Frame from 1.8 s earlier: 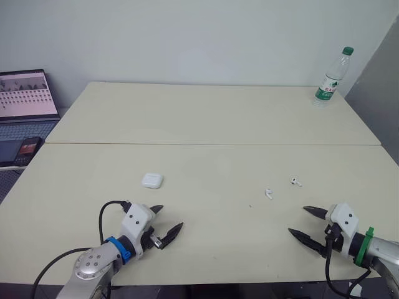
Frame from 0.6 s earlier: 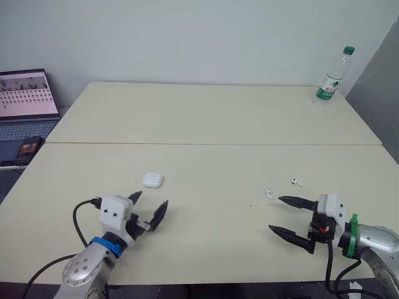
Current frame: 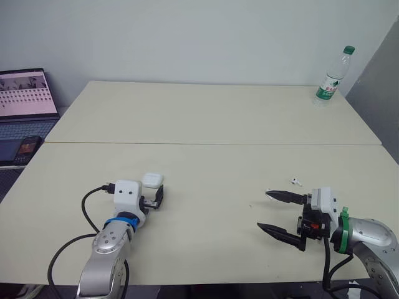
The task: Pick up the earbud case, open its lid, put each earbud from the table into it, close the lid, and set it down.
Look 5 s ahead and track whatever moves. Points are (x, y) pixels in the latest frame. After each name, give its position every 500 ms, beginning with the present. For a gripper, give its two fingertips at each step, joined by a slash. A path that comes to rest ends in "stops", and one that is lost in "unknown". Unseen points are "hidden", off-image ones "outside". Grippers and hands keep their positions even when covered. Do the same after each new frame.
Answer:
white earbud case: (153, 181) (153, 180) (158, 162) (191, 146) (219, 146) (219, 149) (222, 160) (224, 172) (227, 182) (224, 183) (223, 184)
left gripper: (138, 183)/(163, 184) (142, 183)/(163, 184) (148, 163)/(168, 166) (182, 145)/(200, 154) (209, 142)/(226, 155) (209, 145)/(226, 158) (212, 154)/(225, 169) (216, 164)/(224, 181) (218, 173)/(224, 191) (220, 177)/(225, 190) (221, 181)/(226, 190)
right gripper: (257, 223)/(265, 192) (256, 218)/(267, 189) (256, 202)/(270, 178) (239, 169)/(252, 160) (222, 148)/(231, 148) (217, 147)/(224, 146) (222, 159)/(229, 156) (227, 172)/(233, 166) (232, 183)/(236, 175) (229, 184)/(233, 176) (227, 185)/(231, 175)

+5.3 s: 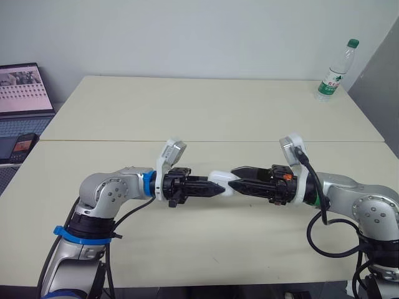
white earbud case: (223, 183) (222, 182) (223, 179) (218, 168) (214, 159) (211, 158) (210, 161) (211, 162) (209, 164) (211, 164) (213, 166)
white earbud: hidden hidden (269, 194) (269, 194) (269, 194) (269, 194) hidden (312, 230) (305, 226) (298, 225) (298, 225)
left gripper: (221, 181)/(226, 190) (221, 179)/(226, 188) (221, 179)/(226, 188) (217, 168)/(223, 176) (213, 159)/(220, 166) (210, 158)/(218, 165) (209, 161)/(216, 168) (209, 163)/(218, 170) (207, 164)/(215, 171) (209, 165)/(217, 172) (211, 166)/(219, 173)
right gripper: (228, 183)/(231, 171) (224, 180)/(233, 161) (231, 164)/(244, 149) (247, 186)/(261, 169) (259, 202)/(275, 186) (258, 195)/(270, 189) (272, 195)/(278, 191) (309, 235)/(306, 226) (302, 231)/(298, 221) (293, 231)/(289, 212) (299, 229)/(303, 202)

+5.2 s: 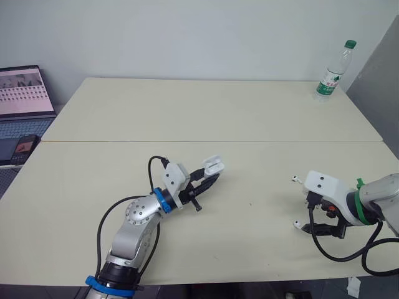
white earbud case: (214, 166) (219, 171) (222, 173) (222, 173) (222, 174) (221, 161) (223, 149) (225, 143) stops
white earbud: (298, 225) (298, 225) (298, 225) hidden hidden (260, 173) (250, 159) (234, 135) (226, 130) (224, 134) (223, 141)
left gripper: (212, 167)/(220, 174) (218, 172)/(226, 179) (220, 174)/(228, 181) (221, 174)/(229, 181) (220, 174)/(228, 181) (220, 161)/(229, 167) (222, 149)/(230, 155) (225, 144)/(233, 150) stops
right gripper: (301, 229)/(308, 198) (298, 233)/(302, 202) (293, 234)/(297, 207) (292, 231)/(295, 217) (287, 222)/(289, 216) (267, 192)/(270, 186) (246, 161)/(250, 156) (229, 135)/(235, 133) (222, 130)/(228, 128) (219, 133)/(227, 131) (221, 136)/(239, 130)

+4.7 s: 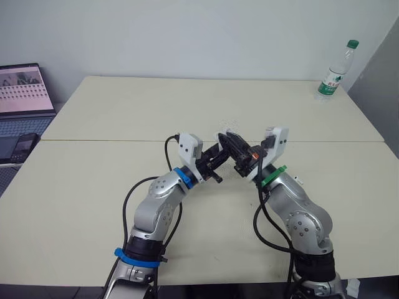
white earbud case: (226, 141) (227, 142) (224, 144) (221, 148) (221, 148) (221, 147) (218, 146) (221, 147) (220, 149) stops
white earbud: (223, 135) (223, 143) (221, 146) (218, 149) (218, 149) (218, 149) (215, 148) (218, 149) (217, 151) stops
white earbud: (297, 180) hidden hidden (296, 180) (294, 180) (310, 234) (307, 229) stops
left gripper: (226, 141)/(234, 148) (226, 142)/(235, 148) (223, 144)/(232, 150) (221, 148)/(229, 154) (221, 148)/(229, 153) (220, 147)/(228, 153) (218, 146)/(226, 152) (220, 147)/(229, 153) (219, 149)/(228, 154) (220, 151)/(229, 157) (219, 152)/(228, 158)
right gripper: (218, 133)/(226, 131) (235, 145)/(256, 137) (286, 179)/(308, 167) (286, 182)/(306, 171) (289, 182)/(295, 178) (308, 239)/(305, 230) (306, 234)/(301, 223) (324, 254)/(304, 221) (327, 245)/(309, 212) (309, 244)/(304, 215) (304, 234)/(302, 224)

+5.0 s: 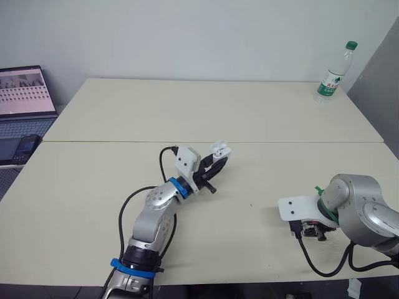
white earbud case: (220, 151) (219, 153) (221, 153) (221, 153) (221, 153) (222, 154) (221, 154) (221, 154) (227, 148) (231, 147) (231, 146)
white earbud: (218, 153) (217, 154) (218, 154) (218, 154) (218, 155) (219, 156) (218, 156) (218, 156) (224, 149) (227, 148) (228, 146)
white earbud: (307, 229) hidden hidden hidden hidden hidden hidden (293, 219) (257, 152) (249, 125) (243, 136)
left gripper: (219, 152)/(228, 158) (219, 153)/(228, 158) (220, 153)/(228, 159) (220, 153)/(229, 159) (221, 154)/(229, 159) (221, 154)/(229, 160) (221, 154)/(229, 160) (221, 154)/(229, 160) (226, 148)/(234, 153) (230, 147)/(238, 153) (230, 146)/(238, 152)
right gripper: (304, 234)/(302, 224) (304, 232)/(303, 226) (309, 235)/(308, 229) (315, 237)/(314, 231) (314, 240)/(312, 227) (315, 245)/(314, 229) (315, 237)/(314, 232) (294, 222)/(294, 216) (252, 155)/(259, 148) (243, 127)/(251, 123) (237, 138)/(245, 133)

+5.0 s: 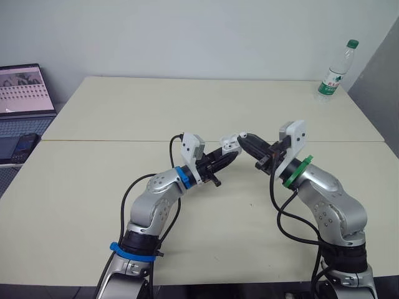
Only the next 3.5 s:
white earbud case: (231, 146) (231, 146) (230, 145) (234, 151) (241, 169) (241, 181) (238, 188) (236, 190)
white earbud: (228, 146) (228, 147) (226, 146) (230, 152) (236, 168) hidden hidden hidden
white earbud: (243, 136) (238, 140) (234, 144) (239, 151) (246, 168) hidden hidden hidden
left gripper: (230, 146)/(238, 152) (231, 146)/(239, 153) (229, 146)/(237, 152) (233, 152)/(242, 159) (239, 169)/(246, 178) (239, 178)/(245, 187) (237, 186)/(242, 193) (236, 188)/(241, 194)
right gripper: (237, 138)/(245, 133) (233, 142)/(241, 137) (229, 148)/(246, 135) (252, 133)/(263, 127) (251, 153)/(256, 150) (251, 165)/(255, 162) (260, 170)/(264, 168) (265, 174)/(268, 171)

